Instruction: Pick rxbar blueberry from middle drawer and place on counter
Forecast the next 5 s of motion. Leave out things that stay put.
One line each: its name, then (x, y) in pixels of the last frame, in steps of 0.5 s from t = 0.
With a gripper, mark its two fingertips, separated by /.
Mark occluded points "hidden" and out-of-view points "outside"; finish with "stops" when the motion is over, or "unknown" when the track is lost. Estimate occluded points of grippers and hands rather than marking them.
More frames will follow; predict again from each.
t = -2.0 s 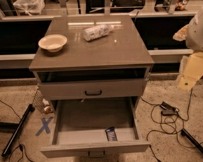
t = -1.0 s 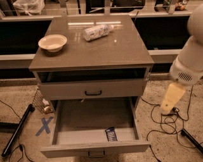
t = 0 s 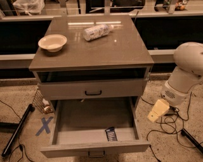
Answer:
robot gripper with yellow fingers: (150, 121)/(171, 104) (137, 119)/(164, 112) (128, 117)/(159, 111) (112, 122)/(141, 113) (104, 122)/(133, 113) (99, 120)/(131, 112) (94, 117)/(129, 112) (91, 122)/(122, 118) (92, 127)/(122, 124) (94, 132)/(123, 129) (94, 135)/(122, 131)

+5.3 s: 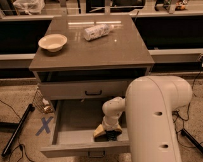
dark blue rxbar blueberry bar: (111, 135) (111, 135) (111, 135) (112, 135) (112, 135) (111, 134) (106, 128) (118, 120) (129, 118) (129, 114) (132, 101)
robot gripper with yellow fingers: (94, 137)/(121, 133) (95, 138)/(122, 132) (98, 140)/(121, 132) (102, 138)/(120, 132) (105, 136)/(119, 132) (107, 133)/(115, 131) (102, 125)/(108, 124) (115, 118)/(118, 117) (126, 116)/(129, 115) (126, 112)/(129, 111) (129, 101)/(132, 100)

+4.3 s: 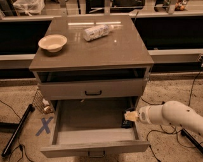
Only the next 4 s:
dark blue rxbar blueberry bar: (128, 118) (131, 105) (135, 89) (137, 71) (133, 53) (128, 42) (123, 39) (120, 40) (119, 41)
robot gripper with yellow fingers: (125, 116)/(128, 115) (128, 105)/(131, 104) (132, 88)/(135, 88) (134, 70)/(137, 69) (128, 51)/(131, 49) (123, 39)/(127, 38) (118, 36)/(123, 35) (115, 37)/(120, 36) (114, 39)/(121, 36)

